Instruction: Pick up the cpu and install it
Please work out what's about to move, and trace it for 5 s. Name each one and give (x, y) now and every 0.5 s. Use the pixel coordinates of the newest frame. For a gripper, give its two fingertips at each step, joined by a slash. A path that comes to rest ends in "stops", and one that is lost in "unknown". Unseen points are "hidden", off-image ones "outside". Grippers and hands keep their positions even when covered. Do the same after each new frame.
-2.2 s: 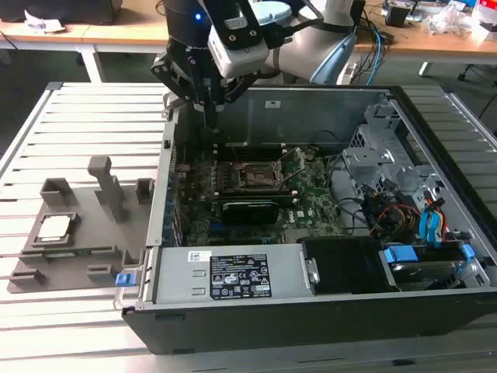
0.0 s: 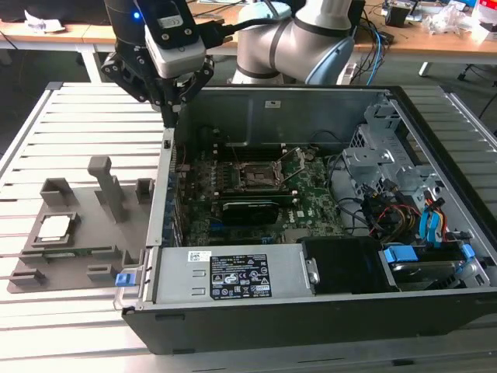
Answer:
gripper: (177, 137)/(176, 137) (166, 138)/(165, 138) (156, 138)/(155, 138) (146, 138)/(145, 138) (138, 139)/(137, 139) (124, 139)/(124, 139) (112, 140)/(112, 140) (101, 140)/(100, 140) (89, 140)/(89, 140) (73, 141)/(73, 141) (58, 141)/(57, 141)

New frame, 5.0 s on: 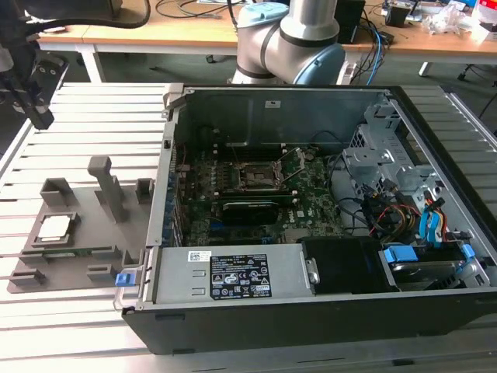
gripper: (58, 141)/(57, 141) (46, 142)/(45, 142) (29, 142)/(28, 142) (11, 143)/(11, 143) outside outside (8, 154)/(8, 154) (14, 162)/(13, 162) stops

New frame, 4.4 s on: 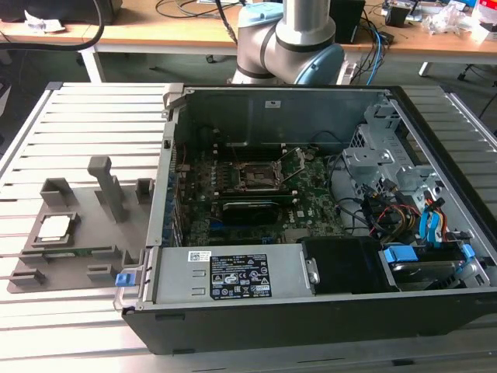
gripper: (14, 164)/(13, 164) (14, 164)/(13, 164) (26, 164)/outside (31, 164)/outside (36, 167)/outside (40, 171)/(2, 172) (42, 174)/(5, 175) (44, 177)/(7, 178) (46, 180)/(10, 181) (48, 183)/(12, 184) (51, 187)/(15, 188)

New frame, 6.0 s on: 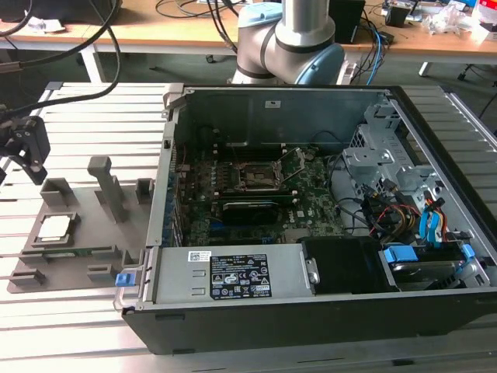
gripper: (55, 192)/(20, 193) (56, 195)/(22, 196) (58, 197)/(24, 198) (60, 199)/(26, 200) (61, 202)/(28, 203) (63, 204)/(30, 205) (65, 206)/(32, 207) (66, 208)/(34, 209) (68, 211)/(36, 212) (69, 213)/(38, 214) (71, 216)/(40, 217)

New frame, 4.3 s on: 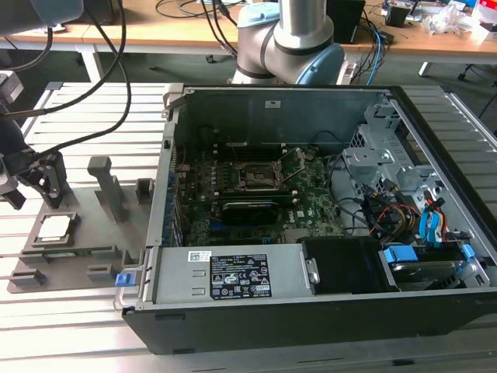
gripper: (69, 212)/(37, 213) (71, 215)/(39, 216) (72, 217)/(41, 218) (76, 223)/(46, 224) (78, 226)/(49, 227) (80, 228)/(50, 229) (81, 230)/(52, 231) stops

